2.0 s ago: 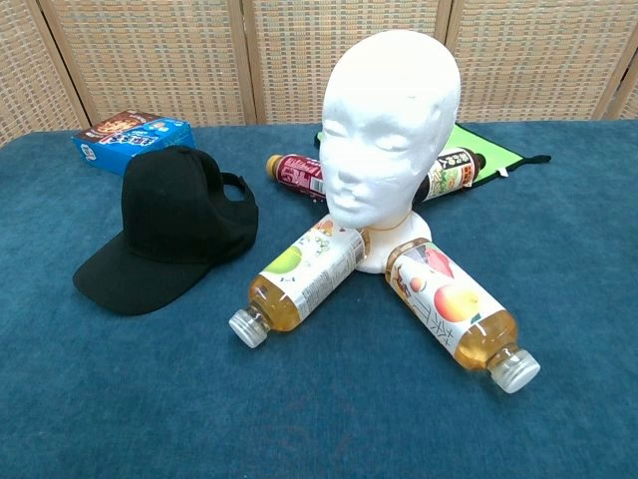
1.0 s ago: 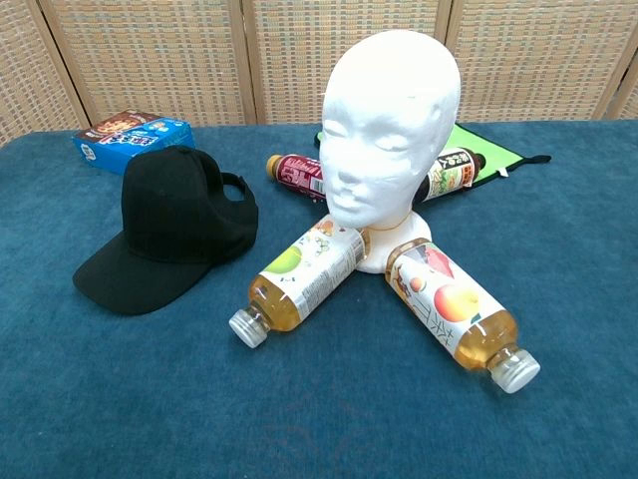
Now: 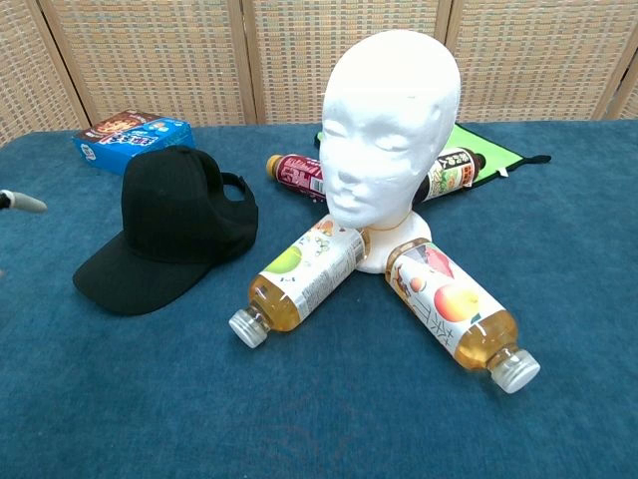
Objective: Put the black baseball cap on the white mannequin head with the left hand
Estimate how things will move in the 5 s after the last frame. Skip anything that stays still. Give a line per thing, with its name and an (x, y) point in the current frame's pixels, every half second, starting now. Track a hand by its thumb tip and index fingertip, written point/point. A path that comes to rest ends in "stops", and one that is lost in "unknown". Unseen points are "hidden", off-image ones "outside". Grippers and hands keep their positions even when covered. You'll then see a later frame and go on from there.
black baseball cap: (169, 230) (169, 230) (170, 229) (172, 227) (182, 221) (189, 217) (193, 217) (195, 220) (198, 211) (197, 185) (179, 133)
silver robot hand: (2, 272)/(46, 208) (40, 300)/(87, 221) (69, 302)/(111, 241) (87, 285)/(116, 245) (102, 277)/(133, 238) (111, 272)/(142, 237) (118, 274)/(148, 240) (124, 276)/(152, 245) (122, 252)/(149, 230) (117, 205)/(138, 193) (88, 139)/(105, 132)

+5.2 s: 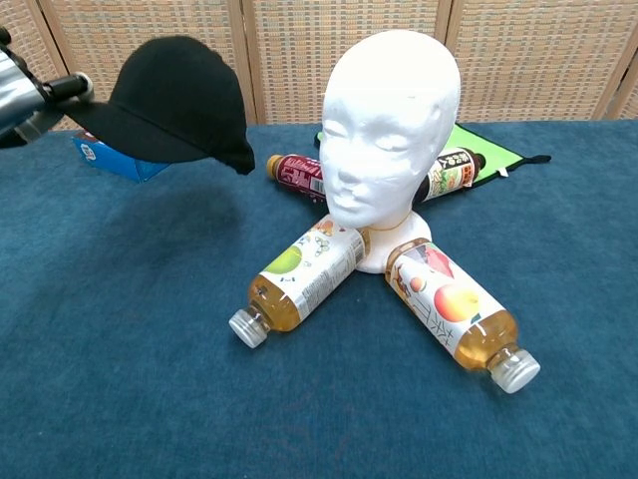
black baseball cap: (167, 105) (179, 8) hidden (420, 1) (434, 13) (417, 33) (422, 33) (430, 35) (435, 47) (434, 50) (420, 64)
silver robot hand: (70, 108)/(86, 101) (61, 5)/(74, 0) outside outside outside (322, 22)/(341, 9) (326, 21)/(345, 8) (331, 19)/(348, 8) (336, 40)/(361, 26) (328, 44)/(353, 28) (304, 43)/(343, 12)

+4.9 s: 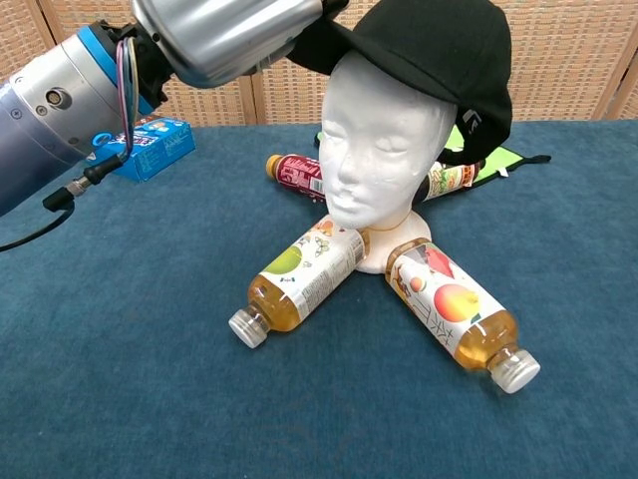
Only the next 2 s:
black baseball cap: (421, 65) (419, 62) (408, 78) stops
silver robot hand: (313, 35)/(340, 13) (266, 77)/(357, 9) (244, 67)/(307, 0) (217, 47)/(248, 0) (123, 21)/(125, 0)

